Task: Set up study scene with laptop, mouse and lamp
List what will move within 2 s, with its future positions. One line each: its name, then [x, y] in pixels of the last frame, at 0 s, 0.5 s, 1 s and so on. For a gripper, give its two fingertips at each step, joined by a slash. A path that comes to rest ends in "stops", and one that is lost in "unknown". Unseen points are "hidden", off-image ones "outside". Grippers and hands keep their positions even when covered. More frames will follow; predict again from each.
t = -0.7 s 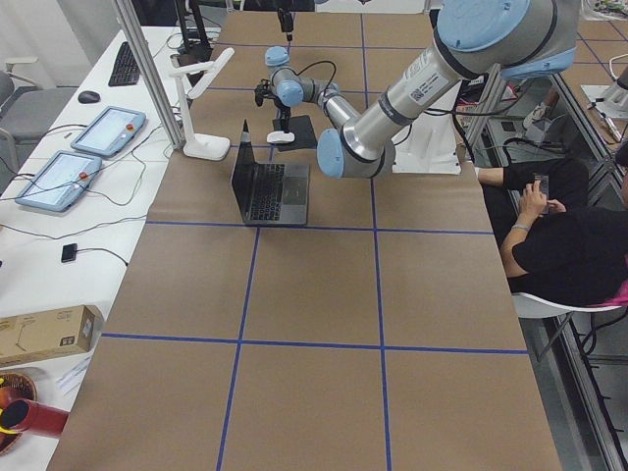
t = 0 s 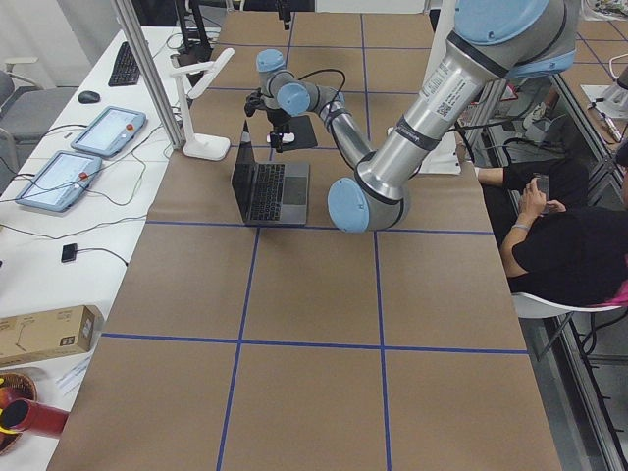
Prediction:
robot's left gripper: [280, 153]/[287, 136] [251, 199]/[264, 179] [215, 256]/[231, 231] [204, 312]/[222, 281] [247, 339]/[260, 306]
robot's right gripper: [286, 30]/[281, 21] [286, 28]/[281, 18] [287, 21]/[284, 10] [299, 6]/outside [315, 3]/outside

